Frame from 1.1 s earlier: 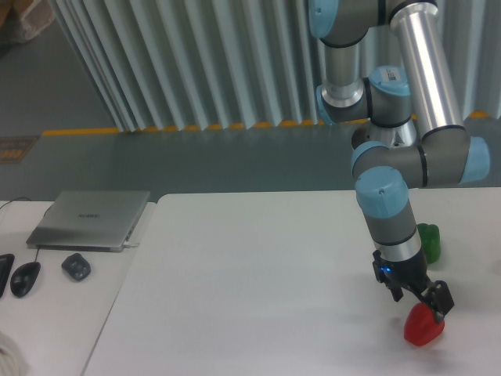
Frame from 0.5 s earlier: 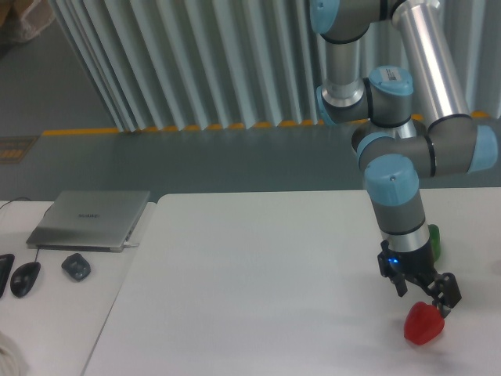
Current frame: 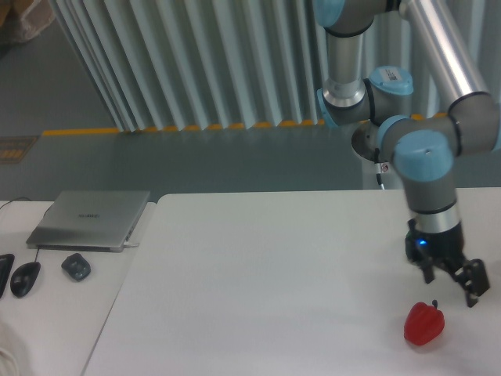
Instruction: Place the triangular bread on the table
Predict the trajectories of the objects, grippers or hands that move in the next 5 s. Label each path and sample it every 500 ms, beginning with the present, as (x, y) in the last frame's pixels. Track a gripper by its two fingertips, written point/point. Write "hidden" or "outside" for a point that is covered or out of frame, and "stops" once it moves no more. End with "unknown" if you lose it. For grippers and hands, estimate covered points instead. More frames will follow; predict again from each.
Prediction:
black phone: (2, 275) (2, 275) (3, 269) (3, 268) stops
gripper: (475, 301)/(434, 280) outside/(495, 267) outside outside outside outside outside outside outside outside outside

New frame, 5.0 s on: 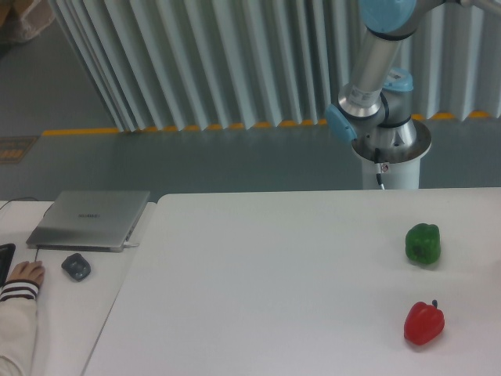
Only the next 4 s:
triangular bread: hidden (499, 254) (470, 272) (481, 301) (483, 314) stops
gripper: outside outside (481, 273)/(468, 262) (498, 306)/(484, 295) outside/(474, 283) outside/(478, 248) outside outside outside

